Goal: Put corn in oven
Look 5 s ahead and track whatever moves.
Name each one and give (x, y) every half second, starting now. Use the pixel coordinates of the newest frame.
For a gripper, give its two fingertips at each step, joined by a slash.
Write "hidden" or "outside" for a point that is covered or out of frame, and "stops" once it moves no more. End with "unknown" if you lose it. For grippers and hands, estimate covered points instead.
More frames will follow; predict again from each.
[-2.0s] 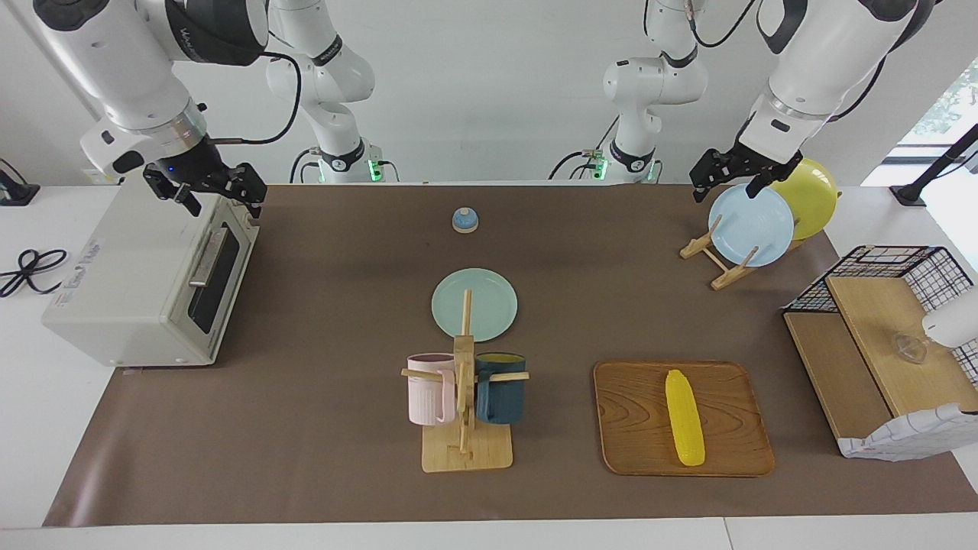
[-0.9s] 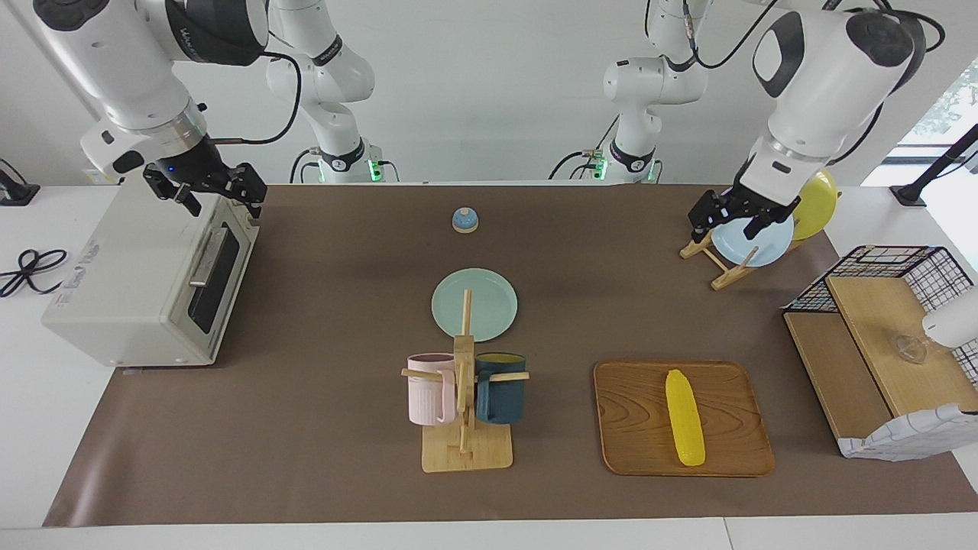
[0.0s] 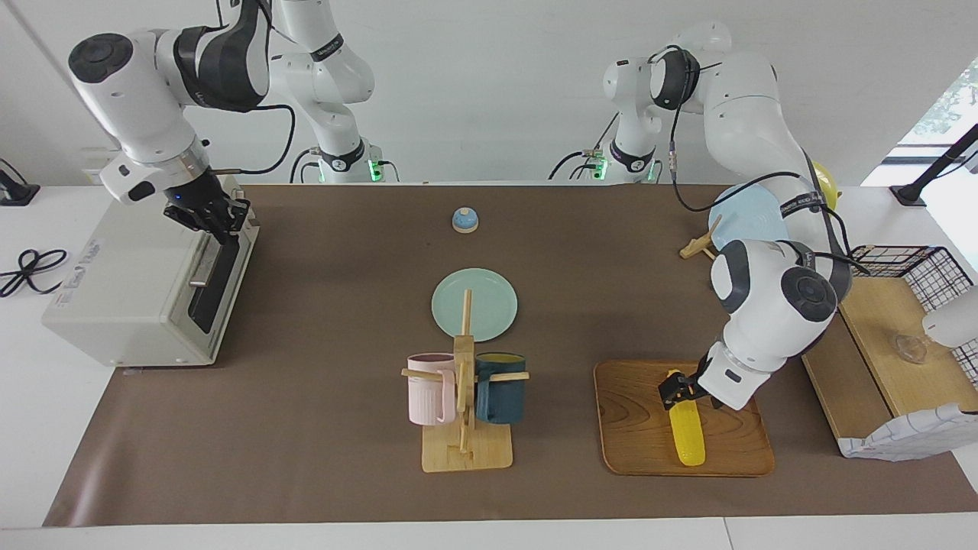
yellow corn cob: (685, 417) (685, 417) (684, 417) (677, 401) (634, 345) (537, 281) (488, 280) (479, 288) (481, 292) stops
toaster oven door with window: (215, 281) (215, 281) (217, 281) (228, 283) (252, 290) (265, 298) stops
robot's left gripper: (672, 406)/(717, 404) (669, 419)/(714, 420) (667, 422)/(710, 423) (669, 422)/(695, 423) (627, 342)/(653, 340) (510, 280)/(536, 279) (463, 280)/(486, 281) (460, 293)/(483, 293) (463, 297)/(503, 297) (518, 282)/(560, 277) (639, 260)/(685, 258)
robot's right gripper: (222, 241)/(233, 241) (214, 244)/(214, 245) (210, 244)/(210, 244) (236, 251)/(237, 251) (294, 293)/(294, 293) (307, 307)/(307, 307) (311, 313)/(311, 313) (332, 311)/(337, 312) (320, 310)/(344, 312) (330, 307)/(366, 308) (407, 292)/(452, 298)

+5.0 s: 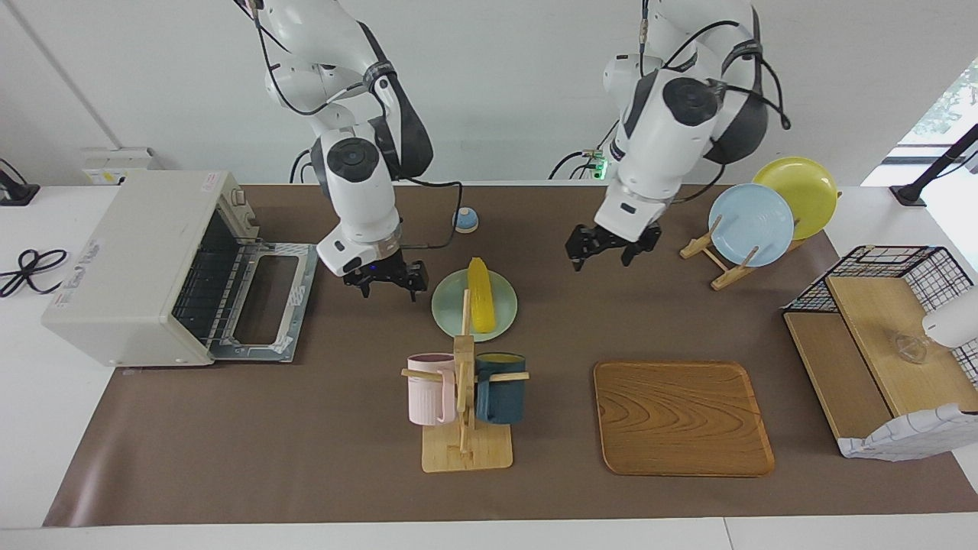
yellow corn cob: (481, 296) (473, 298) (472, 298) (472, 298) (472, 298) (444, 296) (361, 277) (245, 272) (216, 283) (205, 284) (203, 287)
pale green plate: (474, 304) (474, 304) (474, 304) (474, 304) (474, 304) (447, 298) (362, 277) (255, 275) (225, 280) (211, 281) (208, 283)
robot's left gripper: (629, 262)/(675, 259) (687, 229)/(735, 226) (692, 197)/(743, 193) (683, 205)/(733, 204) (683, 207)/(732, 206) (681, 214)/(730, 213) (683, 215)/(732, 213) (687, 212)/(737, 210) stops
robot's right gripper: (398, 292)/(443, 298) (491, 291)/(533, 299) (495, 296)/(536, 302) (493, 298)/(523, 300) (500, 295)/(519, 295) (486, 290)/(488, 290) (410, 272)/(411, 273) (293, 264)/(295, 264) (267, 270)/(268, 270) (253, 275)/(254, 275) (245, 276)/(250, 276)

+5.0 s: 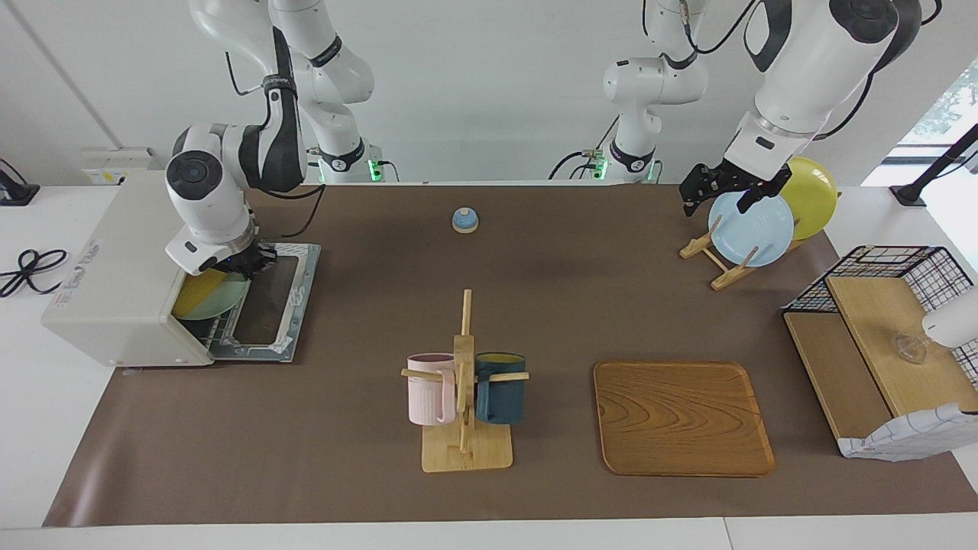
yellow corn cob: (203, 287) (206, 290) (211, 285) (212, 283) (212, 283) (212, 283) (200, 276) (187, 275) hidden hidden hidden
pale green plate: (208, 283) (211, 283) (211, 282) (211, 281) (211, 281) (211, 281) (195, 278) (179, 278) hidden hidden hidden
toaster oven door with window: (267, 301) (267, 301) (267, 301) (267, 301) (267, 301) (266, 301) (248, 288) (227, 283) (217, 281) stops
robot's right gripper: (246, 276)/(249, 276) (243, 278)/(262, 277) (312, 291)/(313, 291) (331, 308)/(331, 308) (317, 307)/(317, 307) (308, 308)/(309, 308) (283, 287)/(284, 287) (224, 263)/(225, 263) (211, 244)/(225, 244) (193, 216)/(247, 216) (197, 214)/(252, 214)

